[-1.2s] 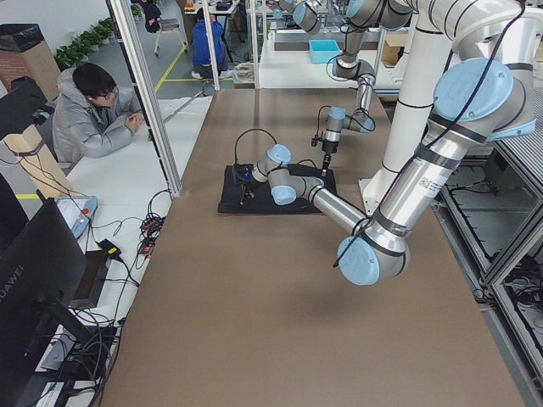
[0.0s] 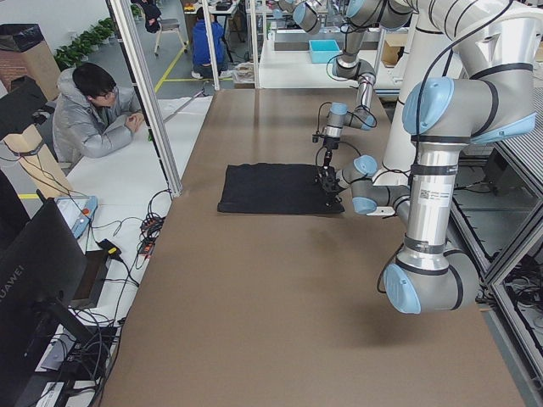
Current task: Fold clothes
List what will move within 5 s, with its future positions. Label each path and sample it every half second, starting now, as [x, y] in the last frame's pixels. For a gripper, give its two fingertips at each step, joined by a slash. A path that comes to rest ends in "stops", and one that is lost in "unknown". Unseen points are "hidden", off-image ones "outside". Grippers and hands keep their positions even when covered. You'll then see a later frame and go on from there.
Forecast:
black cloth: [281, 189] [281, 189] [281, 189] [281, 189] [285, 188] [290, 187] [293, 187] [284, 188] [279, 188] [275, 188] [274, 188]
left gripper: [328, 206]/[340, 202] [333, 209]/[342, 207] [338, 211]/[344, 212] [342, 213]/[346, 215] [345, 205]/[349, 207] [348, 197]/[351, 199] [350, 190]/[352, 191] [323, 184]/[326, 185] [300, 185]/[303, 185] [280, 191]/[283, 191] [272, 193]/[277, 193]
right gripper: [323, 173]/[326, 172] [323, 173]/[326, 172] [323, 173]/[326, 173] [324, 172]/[327, 172] [331, 168]/[334, 168] [338, 164]/[341, 164] [345, 160]/[347, 160] [323, 157]/[325, 157] [304, 156]/[306, 157] [287, 159]/[290, 160] [281, 159]/[284, 160]

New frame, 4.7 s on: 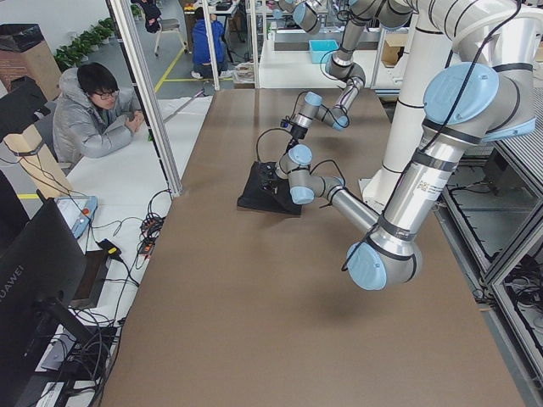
left gripper: [273, 192]/[277, 192] [271, 194]/[277, 193] [269, 195]/[277, 193] [265, 196]/[274, 194] [258, 198]/[268, 194] [253, 200]/[263, 196] [254, 205]/[264, 201] [254, 208]/[265, 204] [251, 213]/[262, 210] [242, 227]/[253, 225] [237, 235]/[248, 234]
right gripper: [282, 159]/[284, 160] [281, 159]/[284, 161] [280, 159]/[284, 161] [281, 160]/[285, 161] [285, 160]/[289, 162] [287, 163]/[291, 164] [282, 169]/[287, 171] [266, 172]/[270, 173] [250, 166]/[254, 166] [247, 150]/[251, 148] [245, 141]/[249, 138]

